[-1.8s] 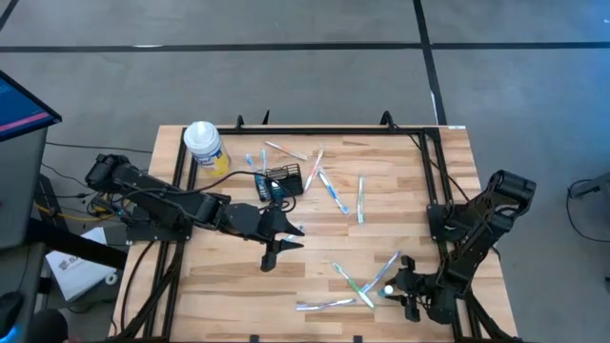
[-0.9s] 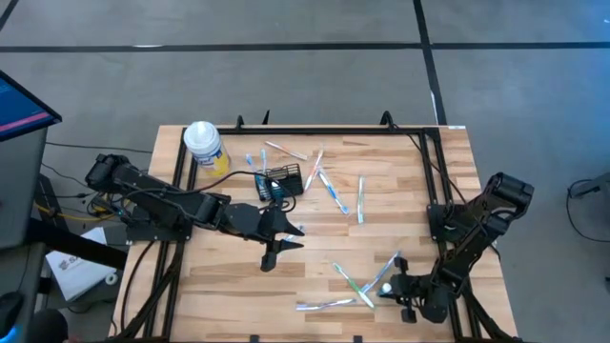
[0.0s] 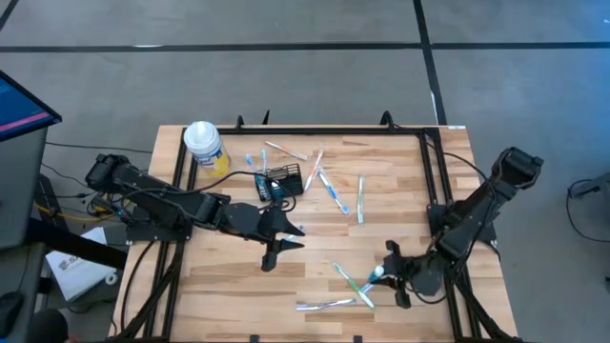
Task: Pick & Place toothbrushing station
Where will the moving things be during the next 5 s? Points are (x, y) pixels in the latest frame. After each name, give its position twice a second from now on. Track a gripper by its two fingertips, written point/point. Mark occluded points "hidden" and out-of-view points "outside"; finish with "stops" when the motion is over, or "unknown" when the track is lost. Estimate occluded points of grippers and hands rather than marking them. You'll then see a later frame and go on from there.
small teal bottle with white cap: (376, 274) (368, 272) (362, 264) (357, 258) stops
robot's left gripper: (305, 235)/(304, 245) (310, 231)/(310, 239) (321, 234)/(321, 241) (330, 233)/(330, 240) (341, 236)/(341, 243) (353, 245)/(353, 252) (353, 241)/(353, 254) (354, 240)/(353, 255) (354, 238)/(354, 254) (358, 241)/(358, 257) (370, 240)/(370, 254)
robot's right gripper: (372, 282)/(371, 279) (364, 278)/(363, 274) (359, 272)/(358, 268) (355, 267)/(355, 263) stops

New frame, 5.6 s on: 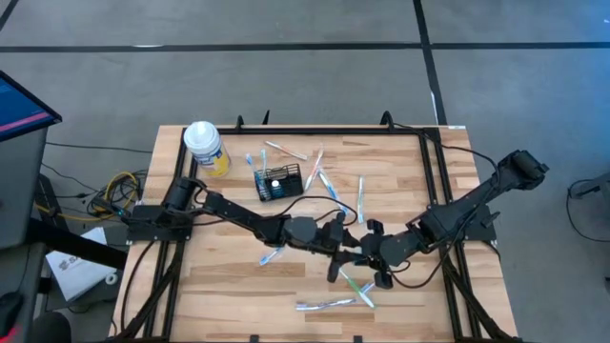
robot's left gripper: (368, 253)/(368, 260) (362, 253)/(362, 259) (356, 253)/(355, 260) (354, 257)/(353, 264) (351, 256)/(350, 267) (352, 252)/(352, 263) (351, 246)/(351, 257) stops

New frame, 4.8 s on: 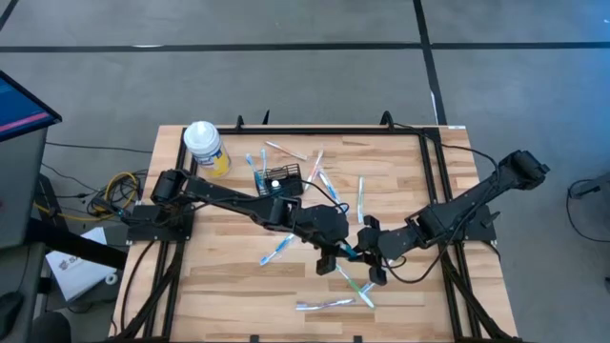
small teal bottle with white cap: (347, 250) (347, 249) (340, 242) (324, 224) (304, 201) (287, 181) (284, 175) (282, 173) (284, 175) stops
robot's left gripper: (350, 248)/(350, 254) (350, 248)/(350, 253) (346, 245)/(346, 250) (321, 215)/(322, 220) (299, 189)/(300, 194) (285, 180)/(288, 184) (283, 170)/(285, 174) stops

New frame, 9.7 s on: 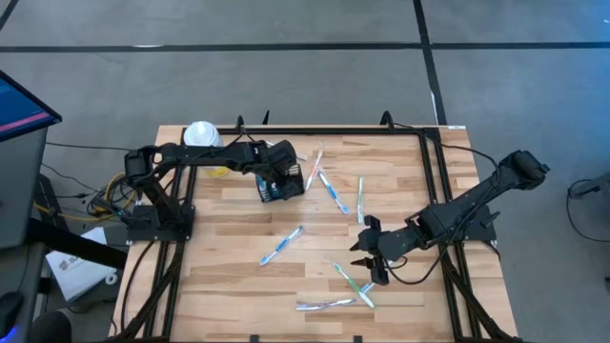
robot's left gripper: (286, 181)/(290, 186) (286, 181)/(290, 186) (286, 181)/(290, 186) (286, 179)/(290, 185) (286, 179)/(290, 184) (285, 174)/(289, 179) (284, 178)/(287, 183) (288, 178)/(291, 182) (289, 174)/(292, 179) (290, 178)/(293, 183) (293, 220)/(294, 226)

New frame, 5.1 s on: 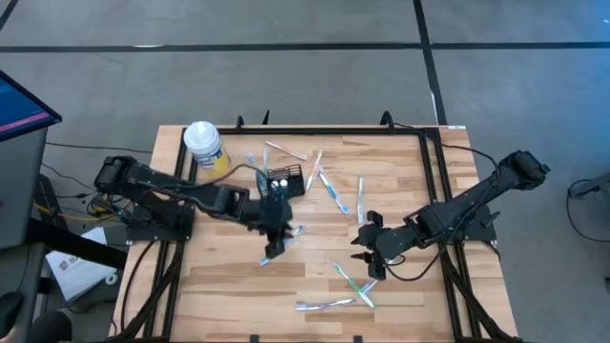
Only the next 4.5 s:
blue and white toothbrush: (281, 246) (281, 246) (281, 246) (280, 245) (280, 245) (280, 245) (279, 245) (285, 246) (291, 248) (296, 252)
robot's left gripper: (292, 229)/(293, 235) (278, 251)/(280, 257) (255, 259)/(258, 264) (255, 260)/(259, 265) (254, 260)/(257, 265) (253, 258)/(256, 263) (257, 262)/(257, 263) (269, 265)/(269, 265) (282, 265)/(282, 265) (295, 258)/(295, 258)
robot's right gripper: (352, 256)/(352, 244) (352, 257)/(352, 245) (352, 257)/(352, 245) (352, 257)/(352, 245) (352, 257)/(352, 245) (352, 257)/(352, 245) (352, 257)/(352, 245) (351, 257)/(351, 245) (343, 262)/(340, 249) (331, 265)/(329, 253)

